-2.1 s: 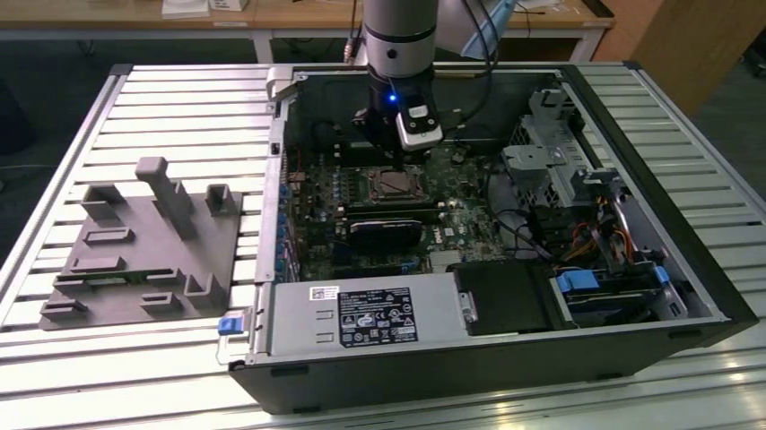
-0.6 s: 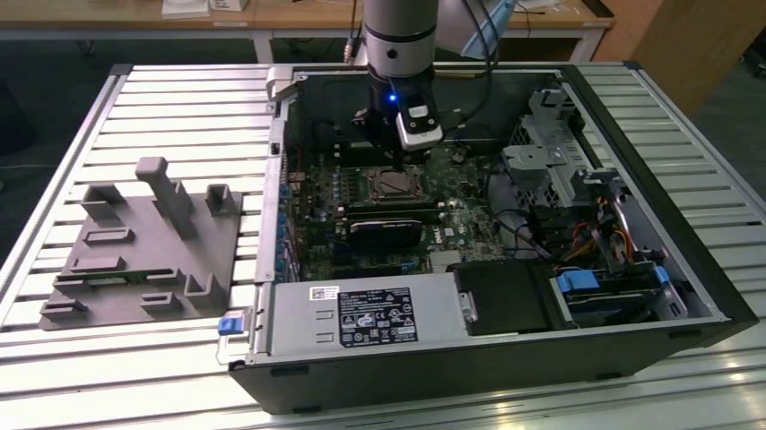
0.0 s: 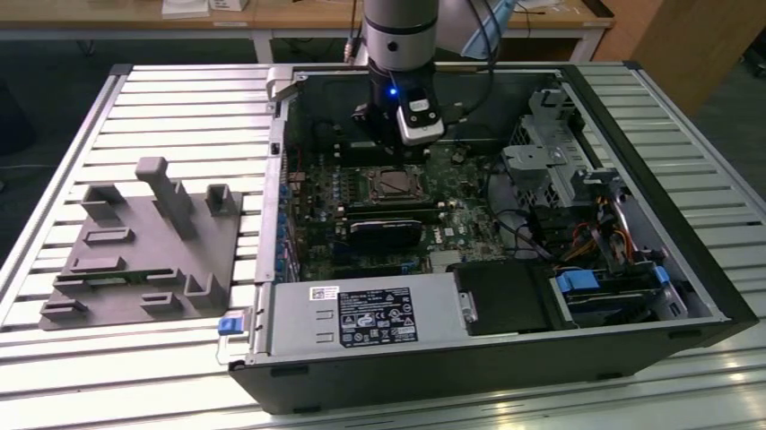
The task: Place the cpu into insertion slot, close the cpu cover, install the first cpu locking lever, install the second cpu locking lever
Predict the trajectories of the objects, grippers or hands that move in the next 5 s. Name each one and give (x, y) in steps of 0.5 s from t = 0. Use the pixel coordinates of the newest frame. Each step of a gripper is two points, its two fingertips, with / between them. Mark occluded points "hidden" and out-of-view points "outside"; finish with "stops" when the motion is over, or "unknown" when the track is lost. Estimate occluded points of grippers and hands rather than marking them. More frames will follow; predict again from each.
gripper: (401, 172)/(400, 172) (401, 172)/(400, 172) (402, 177)/(401, 177) (403, 183)/(403, 183) (404, 189)/(404, 189) (405, 194)/(404, 194) (402, 196)/(401, 196) (398, 198)/(397, 198) (393, 204)/(393, 203) stops

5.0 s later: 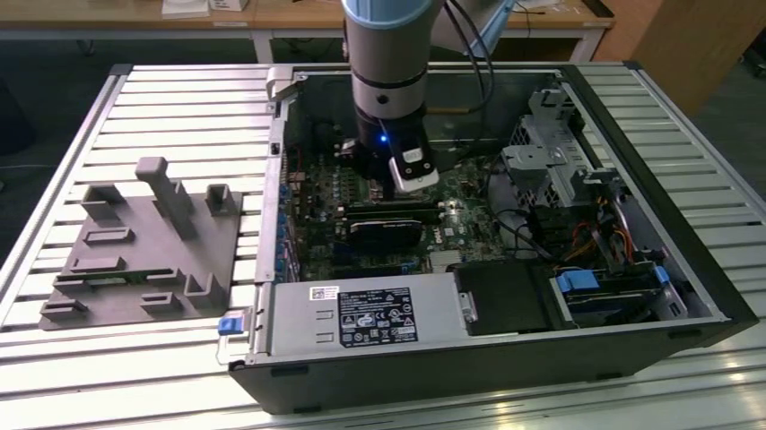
gripper: (391, 201)/(391, 201) (389, 202)/(389, 202) (386, 201)/(386, 201) (384, 204)/(383, 203) (381, 204)/(381, 204) (377, 205)/(377, 205) (376, 205)/(375, 205) (373, 204)/(373, 204) stops

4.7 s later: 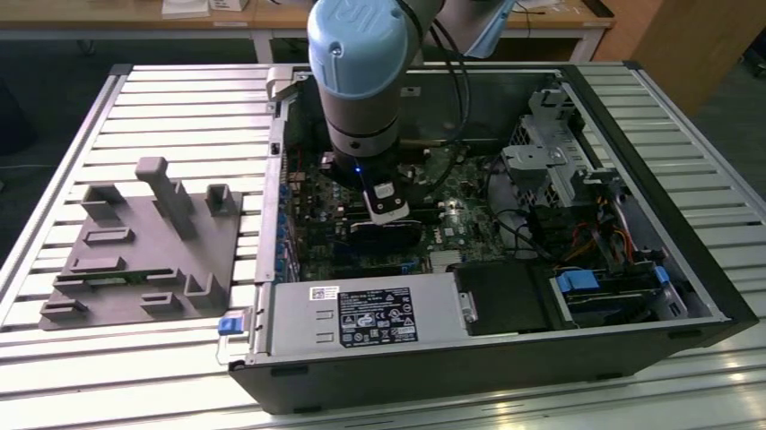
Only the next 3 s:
gripper: (372, 203)/(371, 202) (372, 196)/(371, 196) (374, 197)/(374, 197) (381, 198)/(381, 197) (392, 197)/(391, 197) (397, 191)/(397, 191) (398, 192)/(397, 192)

